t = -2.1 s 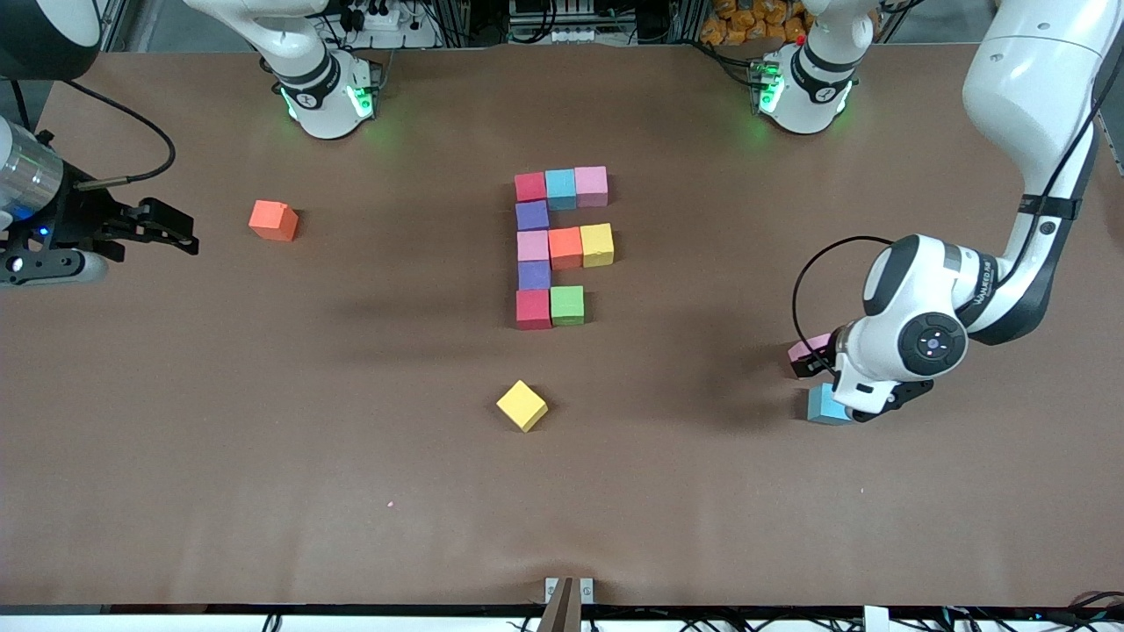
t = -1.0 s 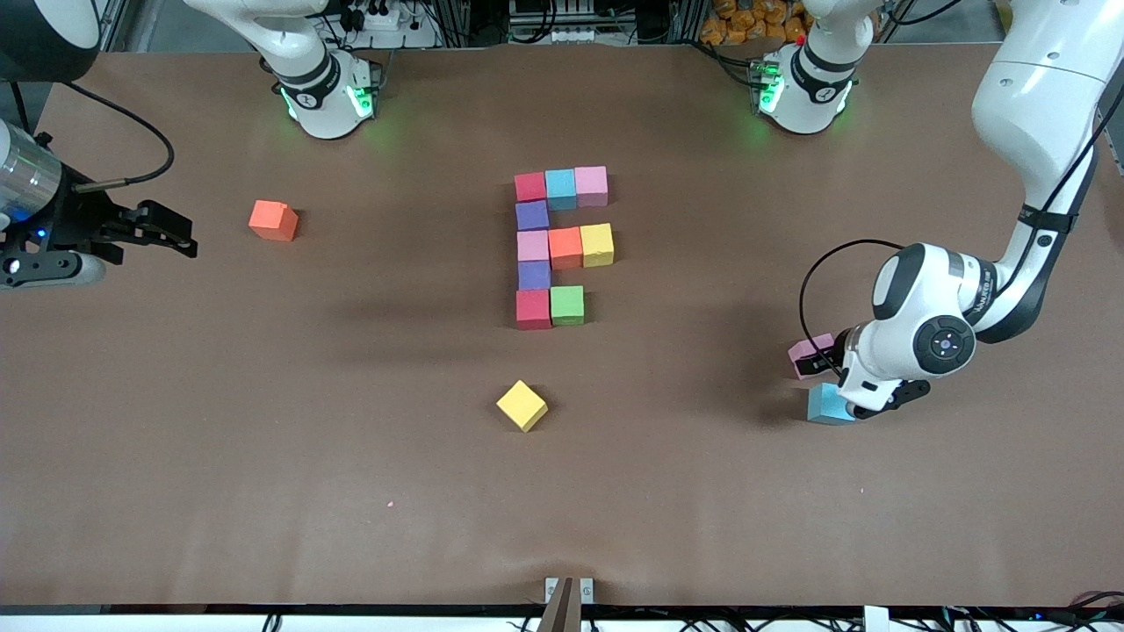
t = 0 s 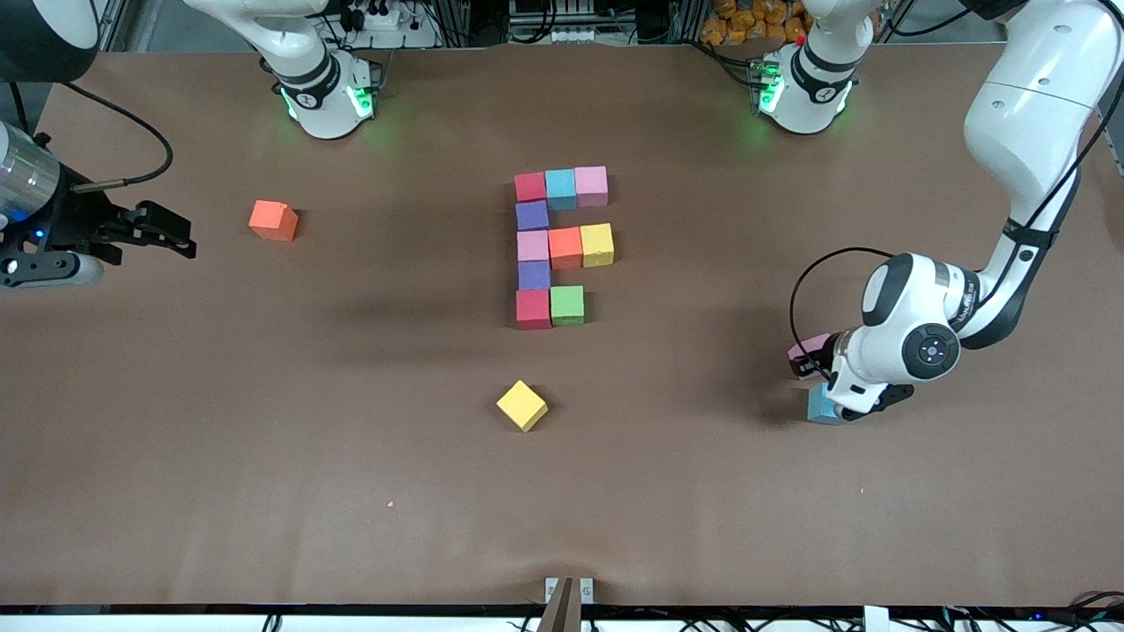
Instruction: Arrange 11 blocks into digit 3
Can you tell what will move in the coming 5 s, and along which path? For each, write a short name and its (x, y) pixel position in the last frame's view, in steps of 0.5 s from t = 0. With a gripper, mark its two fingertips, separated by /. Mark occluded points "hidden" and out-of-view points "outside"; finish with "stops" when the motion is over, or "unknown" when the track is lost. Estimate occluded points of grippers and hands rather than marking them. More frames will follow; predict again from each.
pink block: (813, 356) (772, 349) (712, 336) (651, 323) (615, 315) (609, 314) stops
robot's left gripper: (800, 362)/(827, 350) (758, 362)/(781, 342) (676, 346)/(691, 318) (629, 337)/(635, 307) (610, 330)/(609, 300) (607, 331)/(603, 302) (603, 329)/(598, 299) (599, 326)/(594, 297) (597, 335)/(593, 292) (601, 338)/(602, 291) (639, 352)/(661, 306)

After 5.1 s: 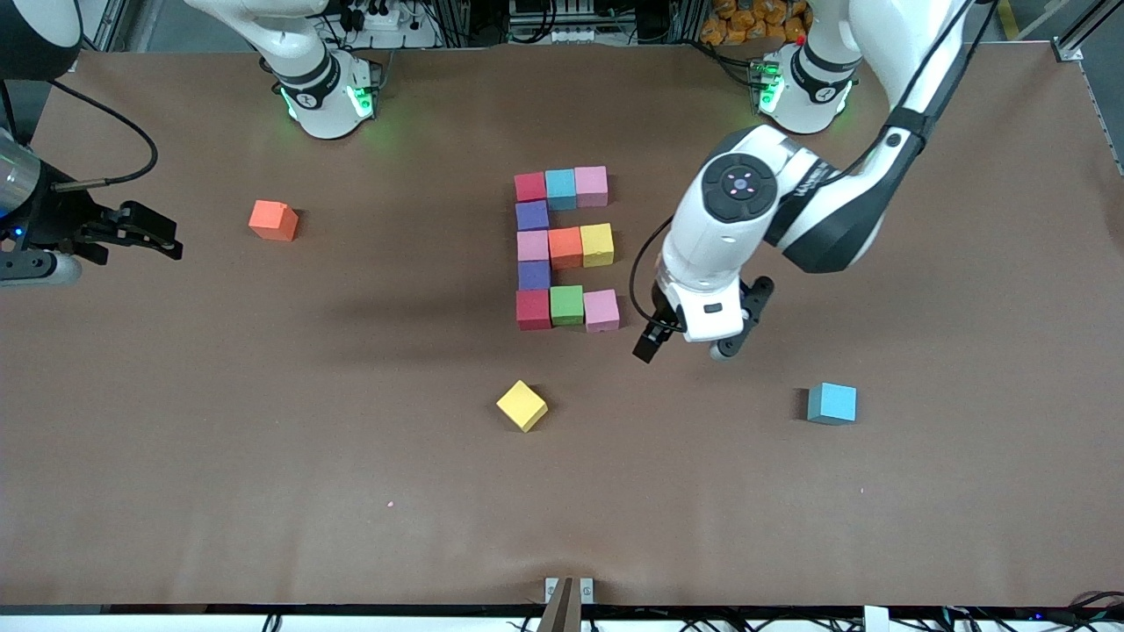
robot's left gripper: (646, 353)/(674, 309) (730, 351)/(779, 318) (843, 312)/(908, 296) (906, 266)/(978, 259) (910, 253)/(984, 249) (938, 234)/(1015, 230) (934, 226)/(1011, 223) (939, 226)/(1015, 223) (925, 237)/(998, 235) stops

